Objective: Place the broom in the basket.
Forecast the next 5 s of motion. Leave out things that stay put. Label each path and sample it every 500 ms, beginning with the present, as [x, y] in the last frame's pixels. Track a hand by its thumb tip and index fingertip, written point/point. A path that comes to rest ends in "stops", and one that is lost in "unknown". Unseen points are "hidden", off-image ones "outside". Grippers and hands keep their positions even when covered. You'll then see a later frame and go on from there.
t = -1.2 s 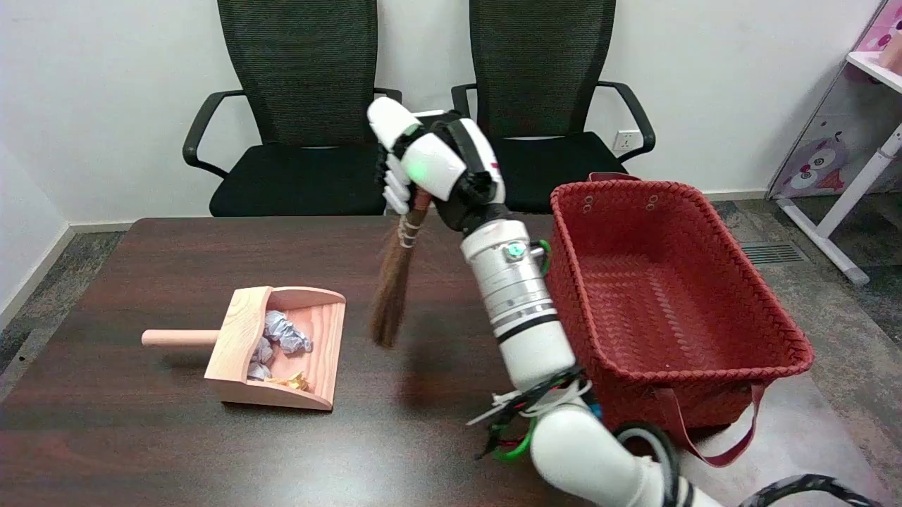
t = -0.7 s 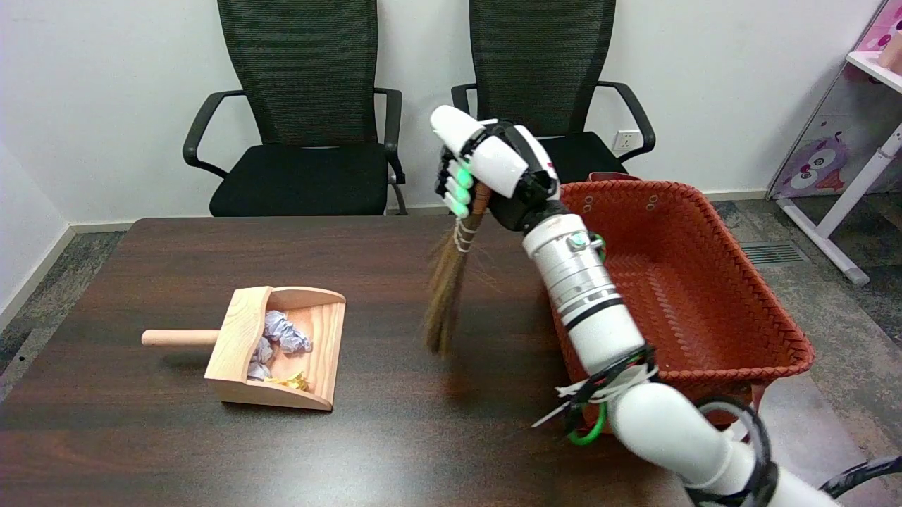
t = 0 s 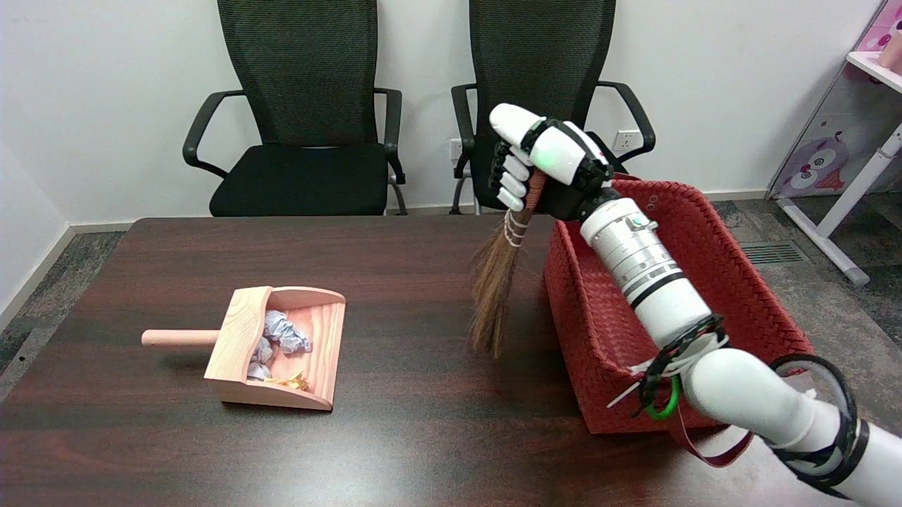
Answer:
straw hand broom: [506, 266] [513, 264] [512, 262] [505, 252] [519, 191] [560, 142] [599, 132] [617, 154] [621, 168] [622, 173] [636, 170]
five-fingered robot hand: [495, 114]/[526, 170] [502, 111]/[533, 168] [499, 108]/[532, 165] [491, 94]/[527, 151] [517, 20]/[557, 73] outside [643, 0]/[675, 4] [637, 0]/[669, 26] [639, 5]/[670, 51] [648, 13]/[678, 68] [681, 16]/[709, 73]

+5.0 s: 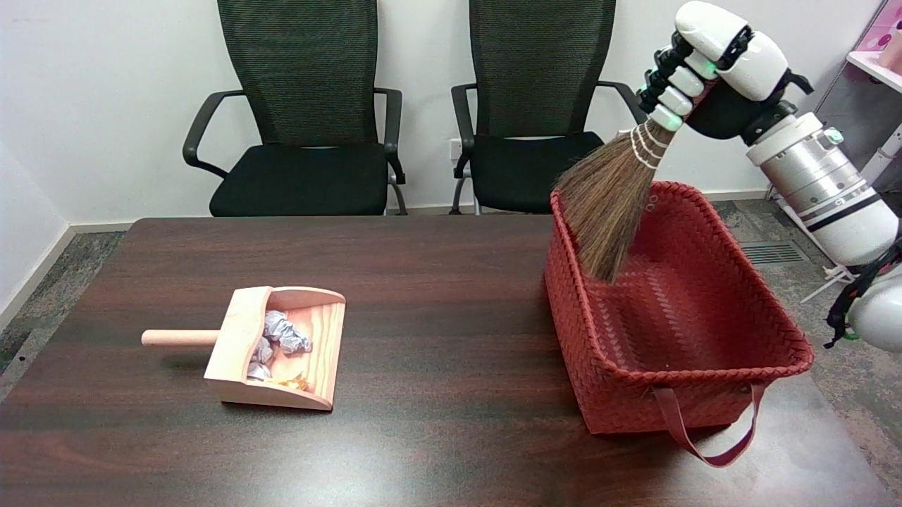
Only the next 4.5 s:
straw hand broom: [636, 170] [649, 175] [654, 188] [645, 216] [633, 243] [621, 261] [609, 277] [602, 284] stops
five-fingered robot hand: [681, 16]/[709, 73] [702, 24]/[727, 80] [711, 44]/[735, 98] [693, 84]/[719, 134] [659, 124]/[687, 168] [616, 154]/[650, 194] [578, 182]/[613, 218] [558, 199]/[577, 231] [555, 193]/[550, 201] [565, 173]/[530, 141]

